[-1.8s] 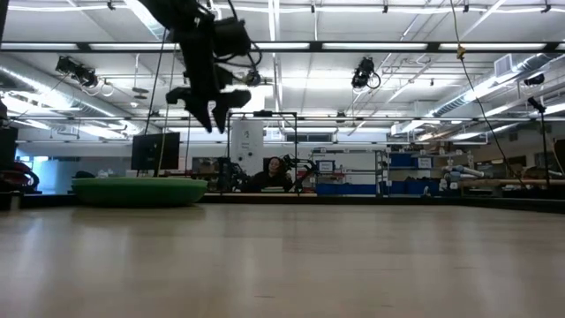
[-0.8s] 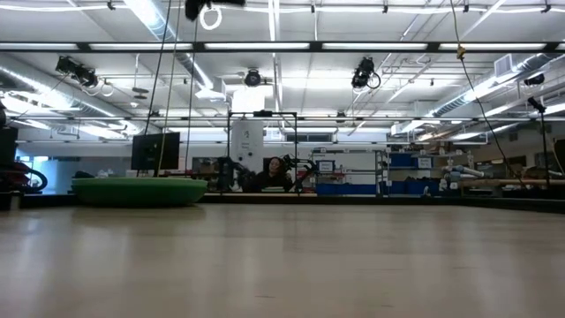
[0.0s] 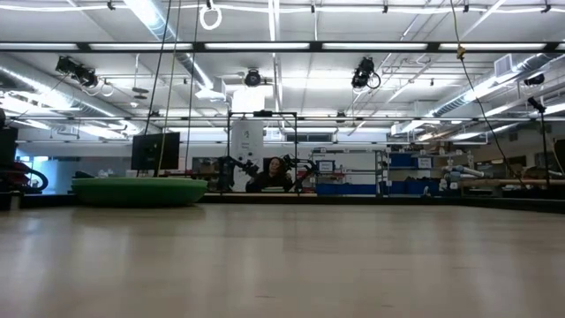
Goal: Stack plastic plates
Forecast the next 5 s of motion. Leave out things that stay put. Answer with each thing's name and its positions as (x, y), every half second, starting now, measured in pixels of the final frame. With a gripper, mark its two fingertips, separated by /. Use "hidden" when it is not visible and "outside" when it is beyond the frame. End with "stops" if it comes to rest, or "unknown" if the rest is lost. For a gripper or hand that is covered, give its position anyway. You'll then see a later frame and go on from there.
robot's right gripper: outside outside outside outside outside outside outside outside (426, 36)/(425, 38) (416, 58)/(416, 60) (427, 43)/(427, 44)

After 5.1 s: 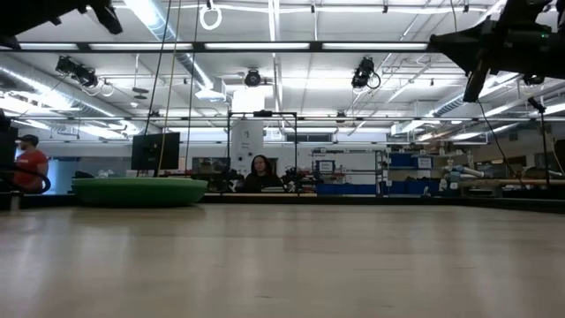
robot's left gripper: outside outside (153, 58)/(152, 56) (154, 69)/(153, 67) (145, 82)/(143, 81) (146, 72)/(144, 71) (146, 70)/(145, 69) (147, 70)/(145, 69) (147, 70)/(145, 69) (143, 67)/(141, 66) (131, 58)/(128, 56)
robot's right gripper: (429, 42)/(428, 43) (432, 59)/(431, 61) (435, 90)/(434, 92) stops

